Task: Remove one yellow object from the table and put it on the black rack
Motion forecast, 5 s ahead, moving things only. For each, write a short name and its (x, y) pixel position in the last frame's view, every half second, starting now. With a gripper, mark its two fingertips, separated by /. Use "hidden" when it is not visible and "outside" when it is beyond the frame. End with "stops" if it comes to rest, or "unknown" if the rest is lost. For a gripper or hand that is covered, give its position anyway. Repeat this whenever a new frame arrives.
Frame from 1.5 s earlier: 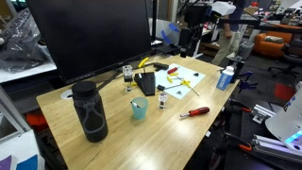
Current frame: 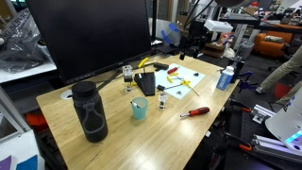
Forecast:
gripper: (194, 58)/(182, 59) (202, 68)/(189, 69) (202, 68)/(188, 69) (202, 74)/(188, 74) (197, 80)/(183, 77) (196, 81)/(183, 77) (196, 81)/(183, 77) (196, 84)/(183, 81) (196, 85)/(183, 82) (195, 85)/(184, 83) (191, 84)/(185, 82)

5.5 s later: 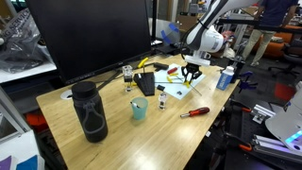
medium yellow T-handle hex key: (192, 87) (194, 89) (196, 90) (196, 91) (196, 91) (196, 91) (196, 91) (196, 91) (197, 91) stops
gripper: (190, 84)/(185, 82) (189, 83)/(186, 82) (193, 86)/(189, 86) (197, 83)/(193, 83) (200, 82)/(189, 81) (198, 84)/(185, 81) (199, 88)/(187, 83) (199, 91)/(187, 85) (197, 89)/(185, 84) (197, 90)/(186, 84) (201, 92)/(189, 85)

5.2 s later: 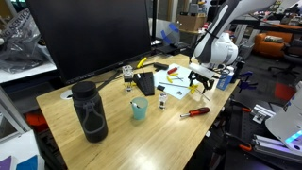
small yellow T-handle hex key: (172, 79) (172, 79) (172, 79) (172, 79) (172, 79) (172, 77) (172, 76) (174, 76) (177, 75) stops
gripper: (203, 93)/(191, 86) (201, 92)/(189, 85) (201, 92)/(189, 85) (201, 92)/(189, 85) (198, 91)/(190, 86) (194, 89)/(191, 87) stops

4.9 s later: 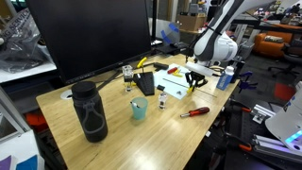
long yellow T-handle hex key: (182, 85) (182, 88) (182, 88) (181, 88) (181, 88) (181, 88) (182, 87) (186, 80) (190, 72) (189, 61) (184, 59)
gripper: (193, 91)/(190, 90) (196, 92)/(188, 88) (199, 92)/(186, 86) (194, 92)/(188, 89) (192, 91)/(190, 90) (192, 92)/(190, 91) (193, 90)/(191, 89) (200, 88)/(198, 88) (202, 71)/(200, 71) (201, 56)/(198, 57) (192, 54)/(189, 55)

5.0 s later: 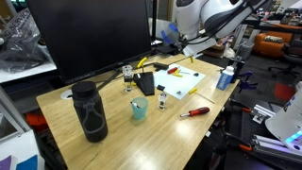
long yellow T-handle hex key: (184, 59) (182, 59) (177, 57) (170, 55) (163, 52) (163, 52) (155, 53) (150, 53) (148, 54) stops
gripper: (192, 54)/(189, 55) (190, 55)/(188, 57) (191, 50)/(188, 52) (180, 37)/(178, 39) (171, 38)/(170, 41) (171, 38)/(170, 40) (164, 31)/(163, 33) (151, 36)/(151, 39) (149, 39)/(149, 41) (149, 45)/(149, 47) (149, 46)/(149, 48)

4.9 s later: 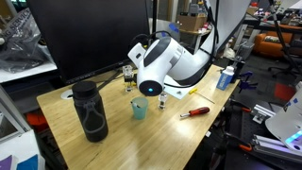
gripper: (149, 45)/(149, 48) (149, 46)/(149, 49) (149, 46)/(149, 49) (149, 48)/(149, 51) (146, 51)/(147, 54) (147, 50)/(148, 60) (153, 42)/(152, 58) (159, 38)/(157, 55) (159, 33)/(156, 50) (160, 31)/(156, 48) (160, 21)/(155, 40)

